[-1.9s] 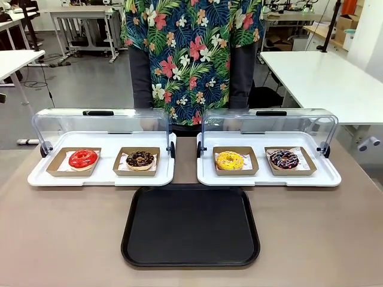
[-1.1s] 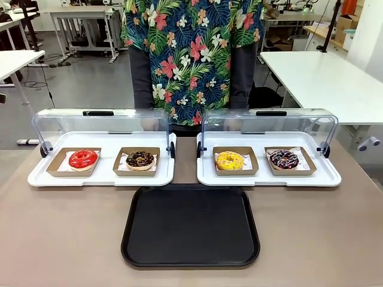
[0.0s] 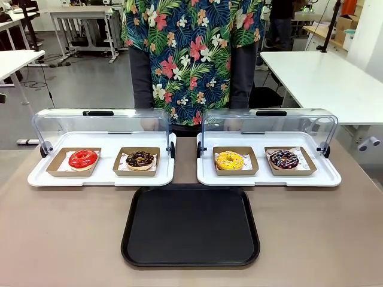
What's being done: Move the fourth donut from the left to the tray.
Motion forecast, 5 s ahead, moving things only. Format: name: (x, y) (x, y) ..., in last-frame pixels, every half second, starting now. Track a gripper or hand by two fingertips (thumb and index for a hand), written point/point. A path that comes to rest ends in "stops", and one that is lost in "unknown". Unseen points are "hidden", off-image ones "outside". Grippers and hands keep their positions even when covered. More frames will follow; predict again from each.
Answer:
right gripper: outside outside outside outside outside outside outside (354, 113)/(360, 130) (335, 132)/(341, 155) (326, 142)/(331, 168) (322, 144)/(326, 169)
hand on the left: (157, 130)/(152, 138) (157, 130)/(152, 138) (156, 131)/(151, 138) (151, 131)/(146, 138) (141, 131)/(135, 138) (140, 131)/(134, 138) (154, 130)/(149, 138) (159, 130)/(154, 138) stops
hand on the right: (225, 131)/(230, 138) (229, 115)/(234, 122) (269, 99)/(273, 111) (296, 96)/(299, 111) (296, 101)/(300, 115) stops

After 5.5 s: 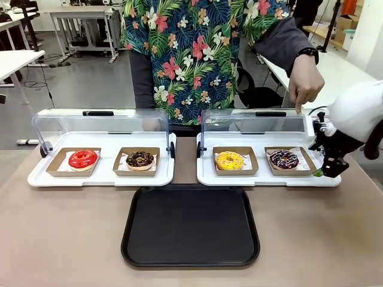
chocolate donut with white drizzle and sprinkles in cardboard box: (289, 161) (289, 161) (289, 161) (289, 161) (288, 160) (288, 159) (289, 157) (288, 154) (283, 146) (271, 144) (261, 148)
right gripper: (309, 149)/(314, 175) (305, 154)/(310, 178) (303, 154)/(308, 178) (302, 154)/(306, 178) (301, 160)/(304, 176) (300, 163)/(302, 173) (301, 164)/(302, 171) (301, 163)/(301, 169) (296, 157)/(296, 163) (286, 156)/(286, 162) (277, 160)/(277, 166)
hand on the right: (293, 102)/(299, 114) (292, 102)/(298, 114) (292, 102)/(298, 114) (293, 102)/(299, 114) (293, 102)/(299, 114) (277, 108)/(283, 119) (250, 118)/(255, 128) (228, 127)/(233, 135) (228, 129)/(232, 137) stops

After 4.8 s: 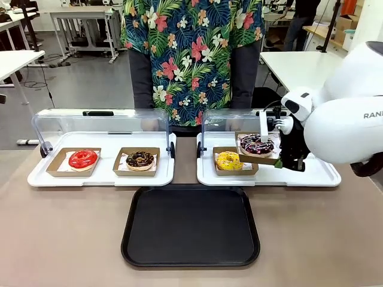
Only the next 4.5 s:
chocolate donut with white drizzle and sprinkles in cardboard box: (259, 148) (264, 148) (235, 170) (206, 192) (183, 211) (183, 217) stops
right gripper: (276, 160)/(275, 166) (279, 160)/(279, 166) (252, 182)/(251, 188) (224, 204)/(223, 211) (202, 224)/(201, 231) (203, 230)/(202, 238) (203, 229)/(203, 241) (203, 219)/(202, 246) (204, 213)/(203, 247) (208, 209)/(208, 244)

